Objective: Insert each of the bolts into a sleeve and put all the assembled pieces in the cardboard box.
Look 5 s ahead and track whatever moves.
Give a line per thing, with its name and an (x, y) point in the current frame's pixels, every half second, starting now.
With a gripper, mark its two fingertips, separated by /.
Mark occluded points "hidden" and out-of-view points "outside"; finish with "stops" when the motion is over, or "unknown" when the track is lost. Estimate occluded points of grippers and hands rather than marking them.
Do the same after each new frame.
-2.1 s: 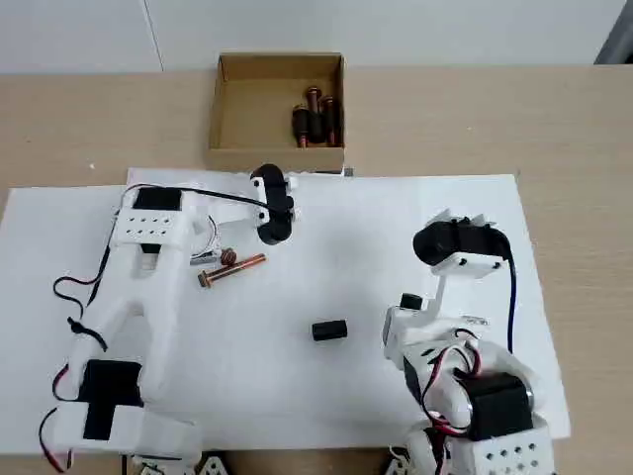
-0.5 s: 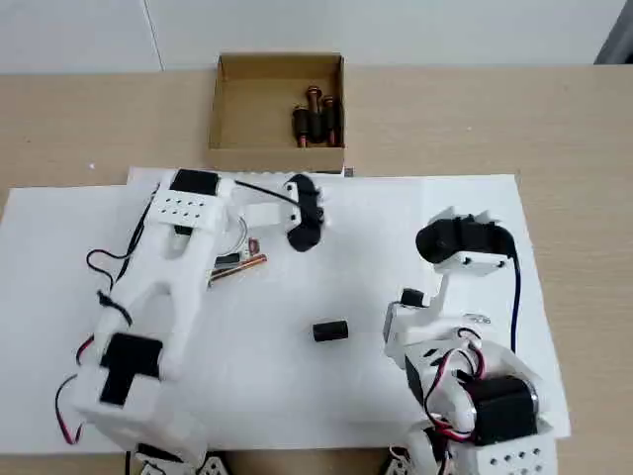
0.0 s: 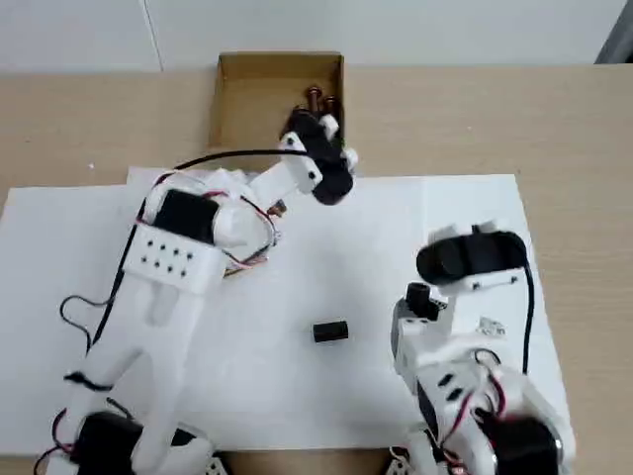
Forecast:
copper bolt: (259, 222) (258, 233) (248, 248) (249, 254) (265, 257) (276, 258) (275, 259) (281, 263) (295, 283) (307, 289) (315, 290)
black sleeve: (417, 298) (407, 302) (354, 296) (314, 296) (303, 297) (301, 298) (299, 296) (302, 292) (303, 291) (308, 290) (315, 291)
left gripper: (259, 213)/(269, 224) (254, 224)/(268, 231) (243, 238)/(262, 238) (236, 245)/(254, 238) (248, 247)/(267, 240) (258, 248)/(278, 241) (257, 248)/(276, 241) (263, 252)/(283, 247) (279, 270)/(297, 267) (265, 259)/(294, 268) (243, 250)/(263, 255)
right gripper: (404, 301)/(429, 302) (393, 299)/(418, 297) (342, 297)/(366, 289) (302, 301)/(325, 288) (292, 304)/(314, 289) (291, 305)/(312, 289) (289, 304)/(309, 284) (291, 300)/(310, 280) (292, 299)/(311, 278) (296, 297)/(317, 277) (300, 273)/(321, 255)

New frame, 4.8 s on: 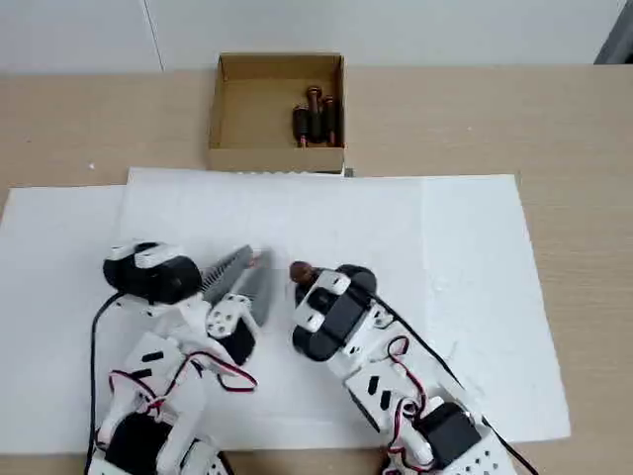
copper bolt: (315, 290) hidden hidden hidden hidden (263, 129) (257, 129) stops
black sleeve: (315, 291) hidden hidden hidden hidden (263, 127) (257, 127) stops
left gripper: (248, 246)/(269, 252) (236, 255)/(253, 259) (223, 264)/(237, 266) (211, 272)/(221, 273) (211, 272)/(221, 273) (211, 272)/(221, 273) (204, 269)/(213, 270) (198, 275)/(208, 276) (197, 280)/(207, 281) (184, 278)/(194, 279) (175, 276)/(185, 277)
right gripper: (302, 297)/(323, 278) (297, 237)/(318, 219) (292, 176)/(313, 161) (287, 116)/(308, 102) (273, 123)/(300, 104) (274, 130)/(306, 111) (290, 147)/(321, 130) (309, 201)/(338, 183) (327, 285)/(350, 264) (331, 334)/(346, 307) (329, 342)/(335, 315)

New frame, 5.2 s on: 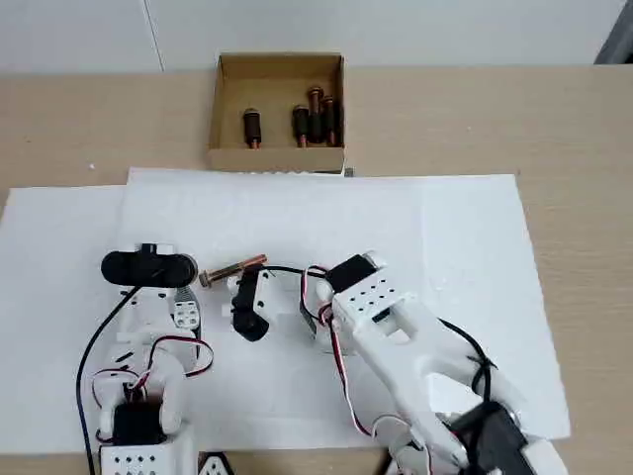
left gripper: (175, 276)/(185, 277) (175, 276)/(185, 277) (189, 275)/(199, 276) (184, 272)/(195, 273) (157, 243)/(172, 243) (163, 231)/(183, 227) (187, 254)/(207, 248) (206, 275)/(224, 269) (199, 291)/(215, 291) (183, 295)/(195, 298) (183, 295)/(197, 299)
right gripper: (329, 342)/(331, 317) (329, 340)/(329, 319) (361, 323)/(372, 303) (417, 316)/(438, 306) (464, 312)/(487, 309) stops

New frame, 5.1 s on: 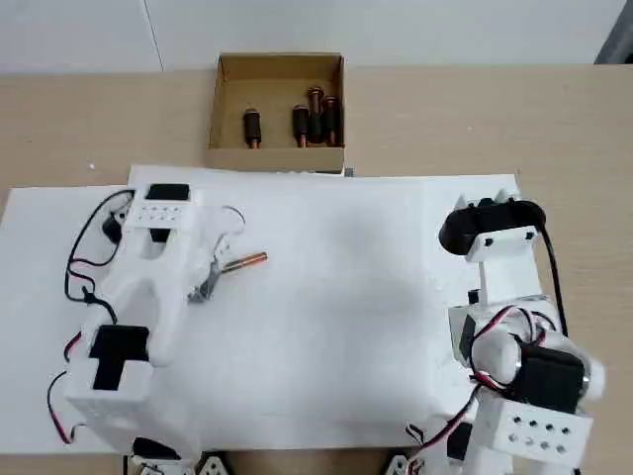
copper bolt: (233, 266) (229, 247) (229, 247) (229, 246) (229, 245) (229, 244) (229, 244) (229, 244) (226, 236) (218, 221) (220, 213)
black sleeve: (478, 304) (478, 304) (478, 304) (478, 304) (478, 304) (477, 304) (477, 303) (477, 303) (477, 303) (477, 303) (463, 288)
white foam sheet: (268, 307) (268, 307) (268, 307) (268, 307) (268, 307) (268, 307) (268, 307) (268, 306) (263, 307) (252, 309) (247, 310)
left gripper: (185, 296)/(199, 300) (181, 260)/(192, 263) (186, 262)/(200, 259) (191, 257)/(208, 248) (198, 254)/(219, 242) (211, 236)/(234, 225) (215, 241)/(244, 224) (212, 252)/(245, 231) (210, 246)/(231, 232) (207, 223)/(222, 214) (211, 214)/(225, 208)
right gripper: (466, 310)/(490, 307) (466, 310)/(490, 307) (466, 310)/(490, 307) (466, 310)/(490, 307) (466, 310)/(490, 307) (465, 310)/(489, 307) (465, 309)/(489, 306) (465, 309)/(489, 306) (465, 309)/(489, 306) (465, 309)/(489, 306) (451, 294)/(475, 291)

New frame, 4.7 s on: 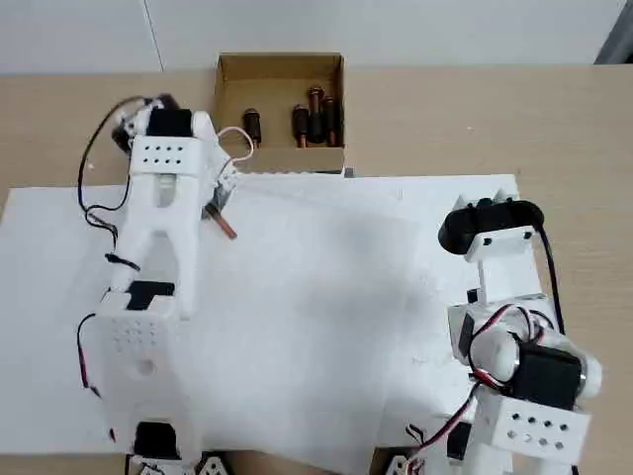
copper bolt: (215, 215) (224, 211) (234, 207) (233, 214) (226, 230) (249, 246) (271, 264) (289, 283) (304, 295) (305, 298) (338, 238)
black sleeve: (477, 303) (454, 278) (431, 253) (376, 250) (335, 266) (310, 292) (304, 297) (304, 296) (305, 298) (306, 299) (339, 239)
left gripper: (206, 214)/(218, 207) (215, 214)/(230, 209) (225, 214)/(243, 212) (225, 217)/(245, 214) (218, 227)/(237, 222) (239, 243)/(258, 236) (261, 260)/(280, 254) (278, 276)/(296, 271) (264, 259)/(302, 264) (213, 243)/(221, 244) (207, 259)/(216, 261)
right gripper: (465, 309)/(489, 306) (441, 284)/(466, 281) (418, 259)/(443, 256) (362, 253)/(387, 247) (321, 270)/(345, 259) (297, 298)/(320, 283) (292, 303)/(313, 284) (292, 302)/(312, 280) (292, 303)/(312, 280) (292, 304)/(313, 281) (322, 243)/(346, 225)

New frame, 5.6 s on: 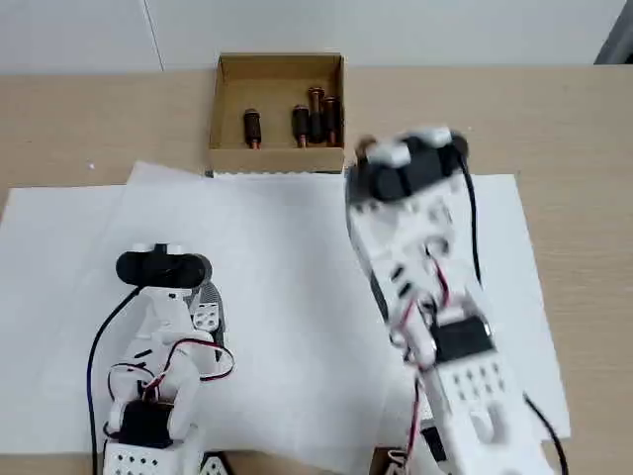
copper bolt: (378, 165) hidden hidden hidden (279, 123) stops
black sleeve: (379, 167) hidden hidden hidden (280, 121) stops
right gripper: (359, 170)/(387, 157) (314, 109)/(337, 95) (279, 91)/(302, 74) (262, 97)/(290, 75) (284, 81)/(311, 61) (344, 66)/(371, 52) (458, 98)/(479, 95) (498, 153)/(515, 153) (483, 238)/(500, 238) (459, 265)/(473, 265) (435, 292)/(447, 291)

